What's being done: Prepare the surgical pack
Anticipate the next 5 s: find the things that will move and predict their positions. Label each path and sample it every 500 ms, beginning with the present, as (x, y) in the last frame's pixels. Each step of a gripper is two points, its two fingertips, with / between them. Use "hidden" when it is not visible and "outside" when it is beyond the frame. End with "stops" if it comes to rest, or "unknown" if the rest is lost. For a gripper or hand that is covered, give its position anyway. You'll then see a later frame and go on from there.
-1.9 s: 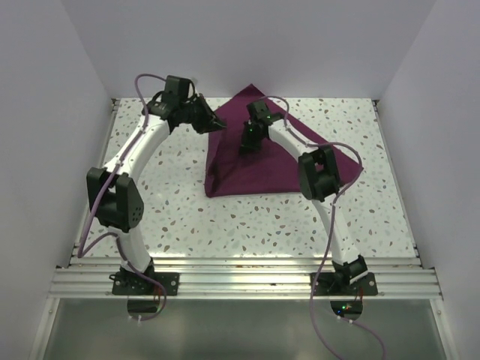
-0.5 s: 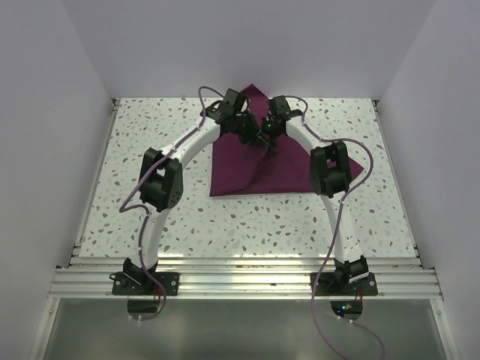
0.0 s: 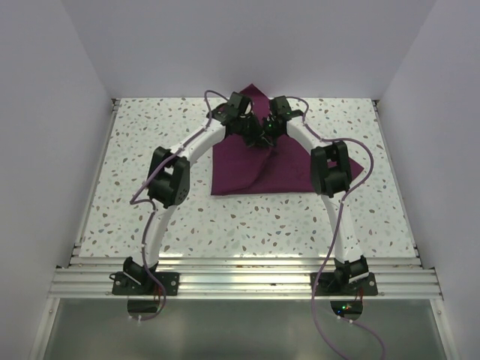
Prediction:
robot's left gripper: (272, 145)/(272, 145) (268, 149)/(276, 143) (221, 139)/(226, 136) (234, 157)/(239, 155) (266, 156)/(271, 155) (285, 184)/(285, 184) (281, 186)/(282, 186) stops
robot's right gripper: (253, 149)/(253, 149) (254, 149)/(254, 149) (280, 129)/(280, 129) (271, 160)/(271, 160) (304, 163)/(304, 163) (338, 164)/(338, 164) (359, 173)/(363, 177) (349, 173)/(357, 184) (352, 166)/(356, 172) (351, 170)/(351, 170) (329, 137)/(329, 137)

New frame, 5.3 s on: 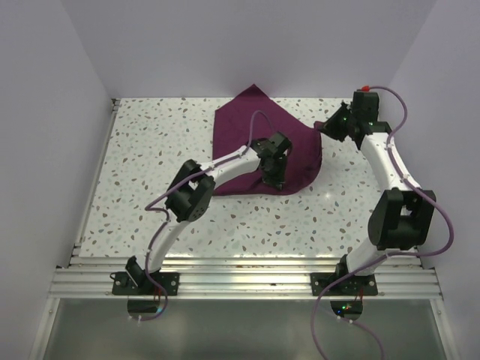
purple cloth drape: (263, 148) (258, 147) (250, 146) (244, 146) stops
robot's left gripper: (280, 188)/(281, 188) (242, 154)/(245, 154) (198, 177)/(201, 176) (200, 180)/(203, 179) (200, 181)/(203, 180) (184, 174)/(188, 172) (191, 170)/(199, 165) (197, 166)/(204, 160) (204, 162)/(207, 157) (206, 159)/(207, 159) (207, 158)/(207, 158)
robot's right gripper: (320, 129)/(320, 129) (305, 119)/(305, 119) (251, 108)/(251, 108) (214, 128)/(214, 128) (212, 136)/(212, 136) (210, 150)/(210, 150) (219, 159)/(229, 160) (253, 165)/(268, 163) (251, 180)/(264, 175) (244, 183)/(255, 176) (254, 181)/(256, 181)

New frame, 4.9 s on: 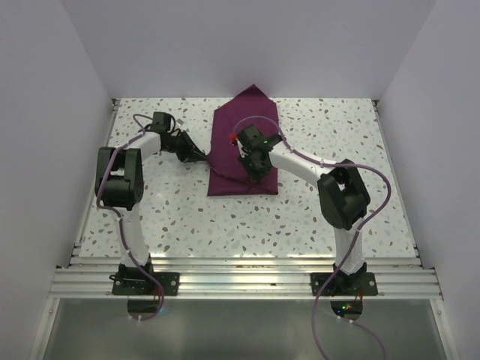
robot's left gripper: (207, 158)/(207, 158) (209, 160)/(210, 160) (212, 163)/(212, 162) (201, 151)/(205, 148) (233, 155)/(233, 155) (232, 161)/(232, 160) (231, 161)/(232, 160) (238, 184)/(239, 184) (235, 173)/(236, 172) (231, 150)/(231, 149) (233, 144)/(233, 144)
robot's right gripper: (254, 181)/(256, 180) (262, 180)/(262, 180) (262, 191)/(269, 188) (258, 181)/(264, 180) (239, 179)/(240, 179) (239, 190)/(240, 191) (260, 180)/(261, 180) (274, 193)/(275, 193) (269, 147)/(269, 148) (262, 144)/(262, 145) (274, 136)/(275, 137)

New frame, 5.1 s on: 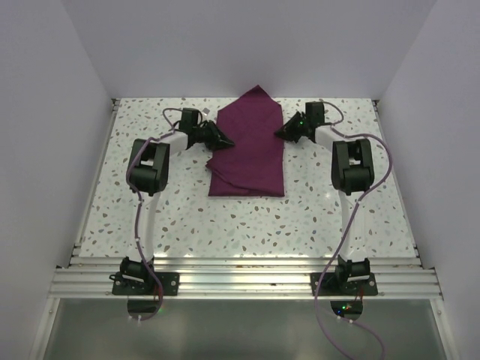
robot's left gripper: (233, 144)/(233, 143) (233, 144)/(234, 143) (233, 144)/(234, 143) (233, 144)/(234, 143) (231, 132)/(231, 131) (230, 122)/(231, 121) (229, 122)/(230, 118) (214, 115)/(219, 110) (215, 114)/(220, 109) (221, 114)/(223, 111) (222, 113)/(222, 113)
robot's right gripper: (276, 134)/(277, 135) (259, 119)/(261, 120) (273, 122)/(274, 124) (288, 117)/(290, 120) (279, 122)/(280, 123) (285, 115)/(288, 118) (281, 115)/(285, 121) (280, 113)/(286, 119) (279, 110)/(284, 115) (279, 110)/(283, 115) (276, 113)/(276, 114)

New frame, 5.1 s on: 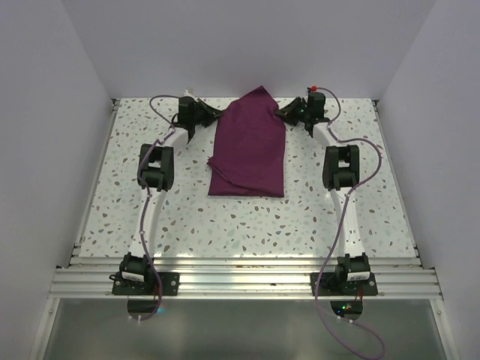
purple cloth drape: (250, 147) (249, 148) (248, 156) (247, 166) (247, 174) (247, 176) (249, 179) (251, 184) stops
robot's left gripper: (222, 113)/(222, 113) (220, 104)/(220, 104) (212, 121)/(212, 121) (208, 146)/(208, 146) (207, 170)/(207, 170) (207, 171)/(207, 171) (211, 166)/(211, 166) (214, 191)/(219, 188) (205, 171)/(213, 168) stops
robot's right gripper: (274, 114)/(275, 115) (277, 108)/(277, 108) (281, 113)/(281, 113) (281, 147)/(281, 148) (279, 171)/(279, 171) (281, 174)/(282, 174) (287, 154)/(287, 154) (287, 172)/(294, 176) (258, 139)/(271, 142) (249, 149)/(259, 152) (243, 150)/(249, 152)

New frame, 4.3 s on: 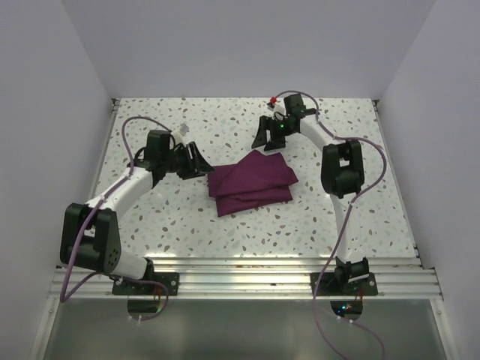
purple cloth drape: (251, 184) (251, 184) (251, 184) (251, 185) (254, 193) (254, 193) (249, 194) (241, 194) (237, 188) stops
robot's left gripper: (205, 173)/(213, 170) (205, 174)/(213, 170) (201, 174)/(209, 169) (200, 161)/(207, 156) (228, 170)/(231, 167) (231, 182)/(231, 181) (202, 187)/(204, 187) (187, 194)/(192, 193) (185, 199)/(194, 197) (218, 194)/(229, 198) (217, 194)/(228, 201)
robot's right gripper: (252, 148)/(263, 150) (243, 150)/(249, 152) (248, 157)/(248, 157) (257, 184)/(259, 185) (258, 169)/(261, 170) (259, 175)/(259, 175) (291, 178)/(291, 178) (269, 193)/(270, 194) (242, 145)/(246, 147) (293, 157)/(306, 166) (290, 195)/(304, 204)

